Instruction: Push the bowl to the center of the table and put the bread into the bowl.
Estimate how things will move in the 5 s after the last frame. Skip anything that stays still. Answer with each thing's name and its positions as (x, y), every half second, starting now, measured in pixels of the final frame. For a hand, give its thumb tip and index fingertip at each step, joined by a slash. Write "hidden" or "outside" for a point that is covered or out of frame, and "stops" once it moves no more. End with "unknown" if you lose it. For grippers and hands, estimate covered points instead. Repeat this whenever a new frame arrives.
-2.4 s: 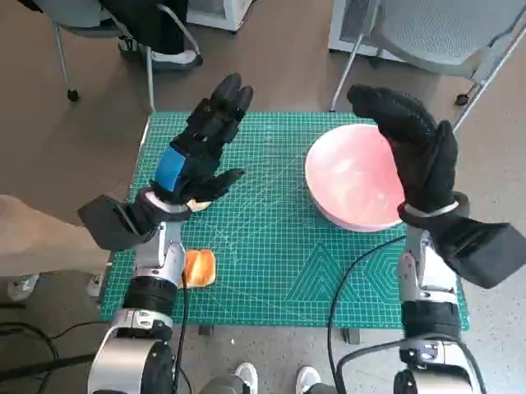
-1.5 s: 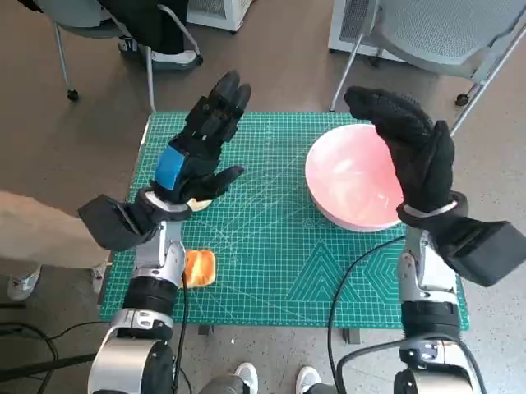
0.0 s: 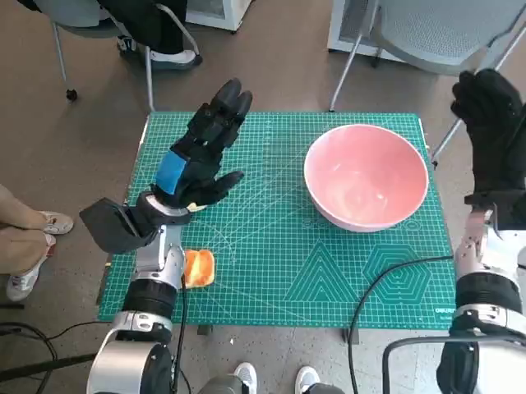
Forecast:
pink bowl: (367, 177) (367, 177) (367, 177) (367, 177) (362, 178) (358, 178) (344, 181) (328, 183) (317, 186) (306, 188) (300, 190)
left robot hand: (242, 174)/(248, 94) (238, 176)/(245, 94) (232, 174)/(238, 94) (227, 176)/(233, 96) (226, 175)/(231, 96) (224, 174)/(228, 95) (223, 174)/(227, 95) (222, 174)/(226, 95) stops
right robot hand: (524, 111)/(480, 72) (524, 100)/(473, 90) (511, 113)/(464, 108) (505, 122)/(460, 118) (497, 126)/(452, 121) (488, 129)/(445, 124) (468, 130)/(427, 126) (442, 131)/(403, 130) (427, 131)/(389, 130) (413, 131)/(376, 131) (405, 131)/(367, 131)

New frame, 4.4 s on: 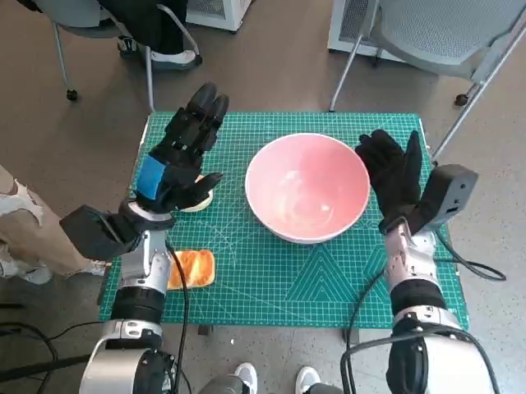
left robot hand: (221, 176)/(225, 97) (220, 176)/(224, 98) (219, 177)/(222, 99) (217, 178)/(220, 99) (216, 179)/(220, 97) (221, 184)/(225, 100) (215, 207)/(215, 113) (175, 259)/(185, 160) (167, 280)/(189, 190) (168, 292)/(201, 215) (172, 295)/(207, 223)
right robot hand: (415, 131)/(377, 130) (406, 131)/(369, 131) (403, 130)/(366, 130) (411, 119)/(370, 116) (428, 90)/(370, 74) (416, 108)/(344, 85) (411, 117)/(332, 89) (410, 116)/(331, 88) (407, 117)/(328, 90) (403, 118)/(324, 94) (405, 118)/(324, 94)

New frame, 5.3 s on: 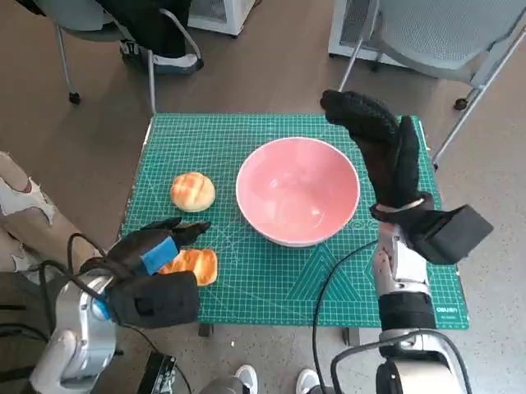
long ridged bread: (181, 269) (181, 269) (183, 268) (184, 257) (184, 247) (185, 246) (190, 253) (196, 254) (202, 223) (214, 193) (248, 166)
left robot hand: (174, 296)/(210, 225) (177, 294)/(210, 228) (179, 289)/(209, 230) (181, 282)/(209, 222) (183, 272)/(210, 224) (185, 271)/(212, 229) (188, 277)/(217, 236) (193, 278)/(223, 236) (203, 251)/(231, 201) (217, 222)/(245, 171) (250, 195)/(278, 145)

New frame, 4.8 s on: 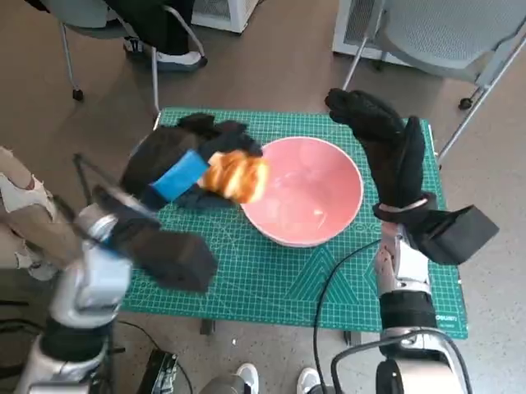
long ridged bread: (230, 175) (275, 154) (289, 164) (291, 176) (290, 195) (289, 204) (294, 195) stops
left robot hand: (233, 204)/(261, 153) (276, 181)/(303, 135) (287, 190)/(316, 148) (289, 197)/(322, 150) (289, 201)/(326, 144) (276, 197)/(315, 125) (232, 186)/(262, 101) (182, 189)/(198, 95) (173, 203)/(187, 112) (181, 206)/(199, 124) (188, 209)/(209, 136)
right robot hand: (413, 117)/(330, 92) (417, 121)/(334, 95) (425, 124)/(341, 96) (426, 124)/(343, 96) (428, 124)/(344, 95) (428, 124)/(344, 96) (427, 124)/(344, 96) (424, 124)/(342, 98) stops

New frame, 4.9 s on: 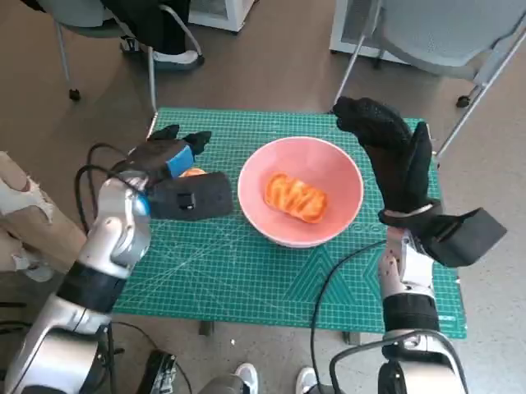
round bread bun: (194, 188) (194, 188) (194, 188) hidden hidden hidden hidden (193, 188) (201, 165) (210, 138) (214, 126)
left robot hand: (187, 209)/(210, 135) (189, 209)/(208, 142) (190, 209)/(206, 150) (191, 215)/(205, 158) (197, 219)/(210, 163) (200, 218)/(212, 163) (199, 214)/(212, 168) (198, 211)/(211, 172) (204, 189)/(220, 147) (211, 164)/(230, 117) (220, 153)/(236, 100)
right robot hand: (422, 123)/(339, 100) (425, 122)/(341, 99) (429, 121)/(344, 98) (432, 122)/(347, 98) (435, 125)/(350, 101) stops

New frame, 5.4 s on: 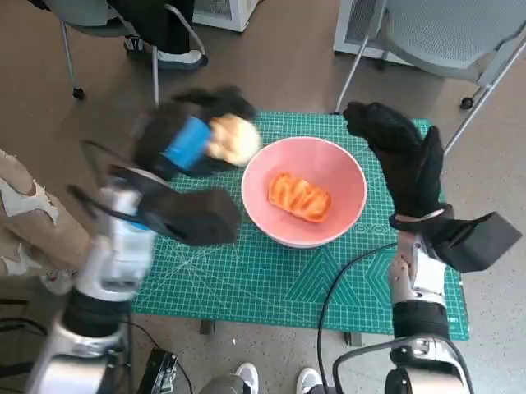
round bread bun: (233, 140) (289, 162) (292, 164) (302, 176) (318, 198) (325, 202) stops
left robot hand: (237, 167)/(254, 113) (285, 186)/(315, 144) (288, 189)/(318, 146) (294, 196)/(324, 140) (289, 192)/(314, 119) (283, 184)/(297, 99) (251, 165)/(244, 72) (234, 173)/(238, 79) (217, 181)/(231, 85) (213, 179)/(229, 85) (207, 176)/(225, 85)
right robot hand: (434, 127)/(348, 105) (432, 130)/(348, 108) (439, 135)/(356, 111) (441, 136)/(358, 111) (441, 136)/(357, 111) (440, 136)/(356, 110) (452, 130)/(358, 99) (448, 135)/(350, 102) (444, 140)/(343, 104) (446, 132)/(341, 96) (448, 124)/(340, 87)
human hand: outside outside outside (91, 126)/(90, 142) (145, 111)/(138, 124) (164, 108)/(155, 117) (164, 107)/(157, 117) (162, 108)/(154, 117) (160, 109)/(150, 118) (136, 120)/(128, 134) (104, 135)/(99, 156)

